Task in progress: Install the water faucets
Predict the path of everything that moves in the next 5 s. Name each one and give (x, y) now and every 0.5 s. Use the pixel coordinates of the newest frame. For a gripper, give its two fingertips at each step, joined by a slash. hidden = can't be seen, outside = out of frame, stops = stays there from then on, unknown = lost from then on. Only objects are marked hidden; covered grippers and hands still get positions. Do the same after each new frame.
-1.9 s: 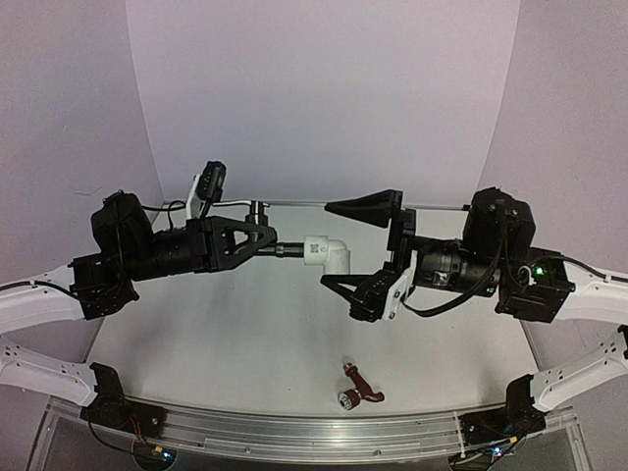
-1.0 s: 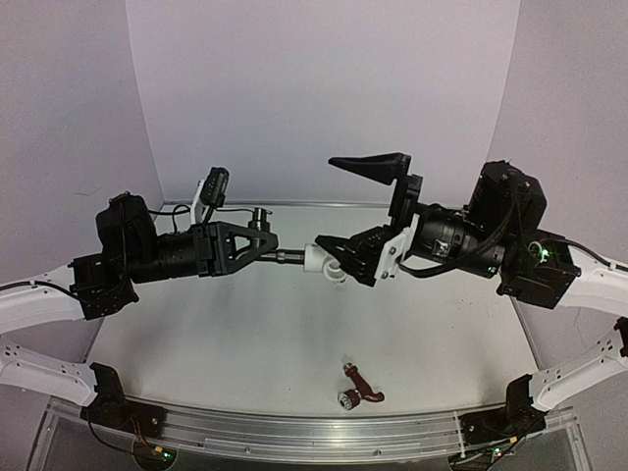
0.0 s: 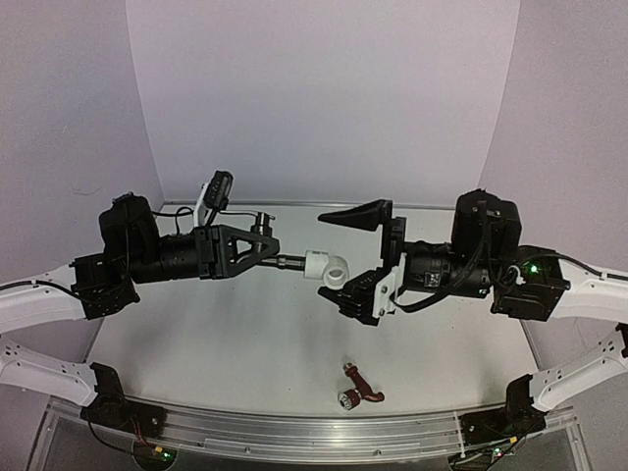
dark metal faucet with lever: (263, 245) (262, 240) (266, 239) (268, 249) (270, 247) (270, 233) (274, 229) (273, 224) (268, 210) (253, 216) (251, 220)
white plastic elbow fitting: (327, 269) (329, 251) (334, 247) (333, 268) (331, 272) (331, 251) (335, 244) (334, 239) (332, 225) (315, 240) (311, 248)
left gripper: (279, 245)/(277, 249) (278, 240)/(276, 244) (281, 239)/(279, 243) (283, 251)/(281, 255) (285, 249)/(283, 253) (284, 230)/(283, 238) (286, 224)/(286, 234) (286, 219)/(286, 229) (283, 206)/(283, 213) (270, 215)/(268, 227) (267, 220)/(265, 229)
right gripper: (318, 218)/(318, 290) (323, 194)/(316, 268) (325, 184)/(318, 262) (336, 162)/(326, 239) (333, 196)/(331, 267) (337, 219)/(340, 268) (331, 243)/(338, 271) (324, 236)/(328, 259) (321, 213)/(321, 243) (311, 221)/(307, 247) (322, 181)/(316, 209)

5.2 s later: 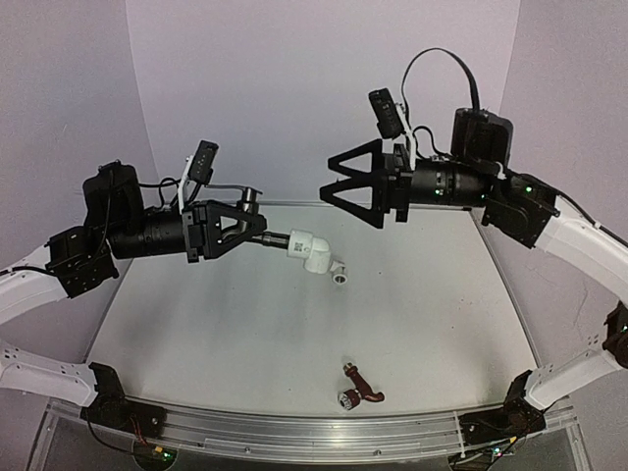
dark metal faucet with lever: (250, 221) (255, 215) (260, 214) (266, 220) (269, 225) (266, 231) (263, 236) (262, 238) (258, 241) (250, 247) (239, 246)
white plastic elbow fitting: (310, 251) (317, 235) (323, 228) (328, 234) (331, 240) (330, 243) (330, 246) (328, 248) (325, 250) (316, 252) (303, 250)
left gripper: (266, 222)/(264, 230) (270, 212)/(269, 221) (275, 208)/(273, 219) (281, 214)/(279, 225) (285, 218)/(284, 230) (284, 221)/(284, 233) (282, 231)/(286, 239) (282, 238)/(285, 242) (279, 247)/(282, 242) (270, 256)/(273, 244) (259, 252)/(261, 246)
right gripper: (328, 163)/(320, 192) (333, 193)/(333, 233) (331, 211)/(334, 250) (317, 223)/(320, 249) (311, 233)/(314, 250) (310, 238)/(313, 254) (310, 243)/(312, 258) (310, 241)/(311, 262) (306, 236)/(307, 266) (298, 238)/(297, 262) (308, 200)/(300, 225)

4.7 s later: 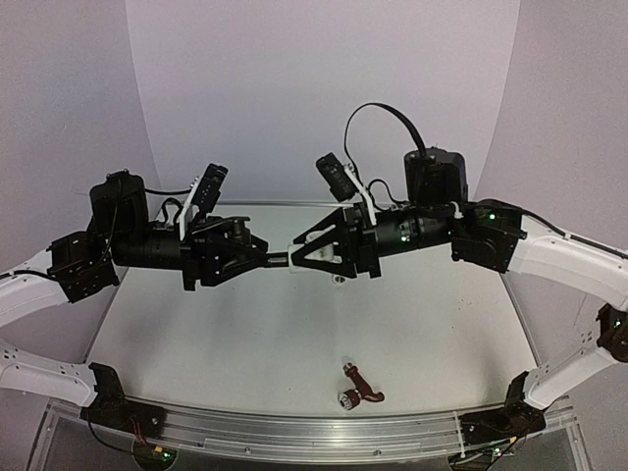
dark metal faucet with lever: (245, 249) (234, 244) (229, 238) (240, 236) (249, 238) (244, 237) (237, 239) (232, 244) (234, 240) (245, 243) (252, 246)
white plastic elbow fitting: (311, 253) (298, 248) (293, 239) (306, 240) (316, 248) (311, 247) (306, 251) (297, 259) (301, 249) (313, 250) (320, 257)
left gripper: (265, 260)/(268, 245) (256, 247)/(257, 247) (252, 236)/(252, 243) (263, 234)/(264, 239) (271, 236)/(275, 240) (267, 241)/(270, 235) (262, 248)/(264, 234) (257, 254)/(256, 240) (258, 241)/(257, 242) (269, 240)/(269, 246) (277, 245)/(276, 250)
right gripper: (293, 241)/(291, 258) (317, 172)/(306, 203) (337, 163)/(330, 220) (329, 214)/(334, 269) (310, 230)/(317, 260) (309, 232)/(311, 262) (310, 223)/(307, 245) (310, 204)/(306, 210) (338, 191)/(336, 238) (331, 209)/(338, 261) (318, 236)/(331, 269)

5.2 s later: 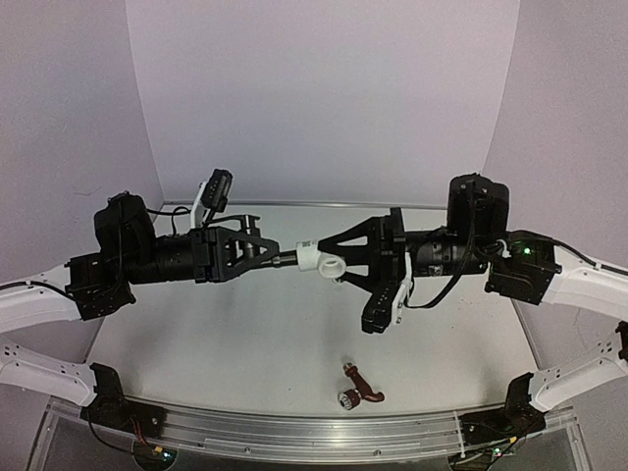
dark metal faucet with lever: (253, 247) (251, 245) (240, 255) (242, 253) (247, 249) (252, 245) (251, 239) (240, 229) (240, 233) (246, 250) (252, 268)
white plastic elbow fitting: (321, 259) (318, 255) (306, 261) (307, 261) (313, 258) (319, 255) (320, 250) (310, 242) (309, 246) (311, 268) (313, 289)
left gripper: (279, 246)/(277, 251) (274, 251)/(277, 243) (263, 265)/(264, 252) (267, 260)/(266, 251) (273, 253)/(272, 250) (279, 247)/(277, 248) (278, 242)/(277, 241) (266, 237)/(267, 223) (265, 243)/(267, 227) (270, 262)/(272, 245) (275, 280)/(277, 263)
right gripper: (317, 244)/(331, 271) (316, 239)/(318, 269) (307, 256)/(305, 262) (328, 179)/(317, 202) (322, 199)/(319, 225) (315, 220)/(321, 249) (311, 233)/(317, 262) (310, 234)/(300, 259) (307, 242)/(298, 264) (303, 256)/(300, 284) (300, 269)/(303, 304)

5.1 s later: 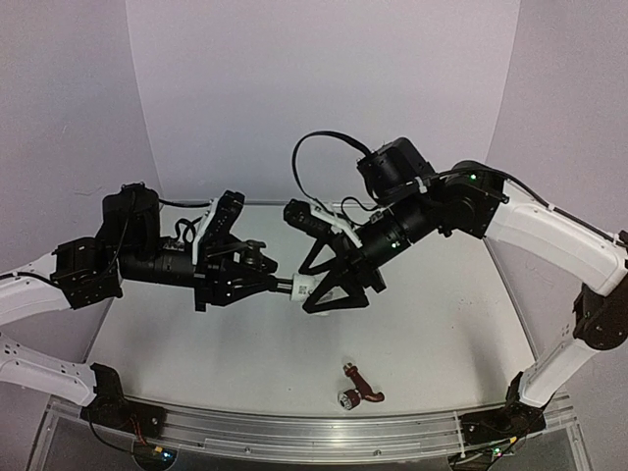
dark metal faucet with lever: (253, 270) (251, 253) (249, 236) (247, 222) (247, 233) (247, 245) (245, 257) (252, 251) (258, 245) (264, 239) (277, 254)
white plastic elbow fitting: (313, 292) (315, 268) (318, 243) (320, 222) (318, 235) (316, 248) (313, 263) (318, 259) (323, 254) (329, 250) (341, 273)
left gripper: (276, 283)/(278, 266) (275, 261)/(276, 253) (274, 240)/(274, 241) (274, 222)/(273, 230) (273, 237)/(272, 237) (272, 253)/(272, 245) (270, 269)/(270, 254) (276, 259)/(275, 251) (282, 249)/(281, 248) (289, 238)/(286, 244) (301, 255)/(299, 263)
right gripper: (299, 271)/(303, 307) (304, 244)/(306, 282) (310, 218)/(309, 258) (313, 195)/(311, 236) (314, 213)/(309, 250) (314, 230)/(306, 263) (313, 249)/(302, 276) (319, 245)/(313, 279) (325, 240)/(324, 282) (332, 235)/(336, 285) (325, 253)/(339, 278)

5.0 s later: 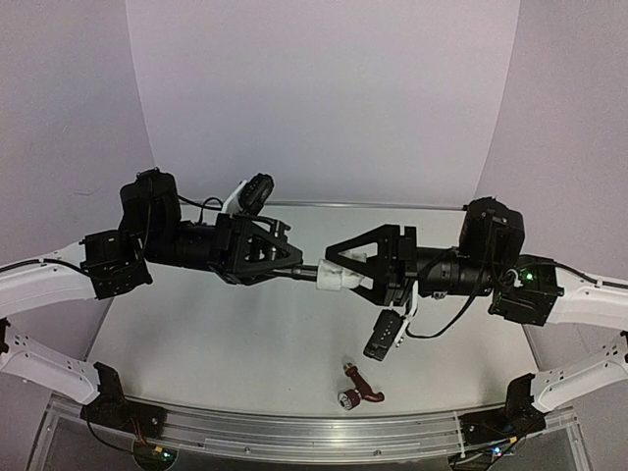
dark metal faucet with lever: (277, 254) (276, 256) (264, 249) (253, 248) (248, 259) (255, 248) (263, 236) (289, 229) (345, 231) (374, 229) (367, 230)
white plastic elbow fitting: (341, 273) (341, 273) (330, 262) (321, 259) (315, 272) (319, 262) (323, 252) (325, 245) hidden hidden hidden
left gripper: (301, 255)/(299, 263) (299, 256)/(299, 265) (288, 249)/(288, 255) (279, 253)/(279, 252) (271, 273)/(274, 257) (268, 265)/(268, 242) (265, 257)/(262, 228) (263, 245)/(258, 218) (259, 225)/(255, 217) (255, 212)/(251, 214) (254, 214)/(250, 216)
right gripper: (325, 253)/(339, 278) (323, 257)/(337, 278) (322, 231)/(331, 276) (329, 210)/(327, 282) (319, 223)/(316, 283) (320, 226)/(316, 270) (321, 229)/(316, 258) (336, 233)/(331, 249) (373, 238)/(370, 247) (390, 240)/(388, 244) (381, 242)/(378, 246)

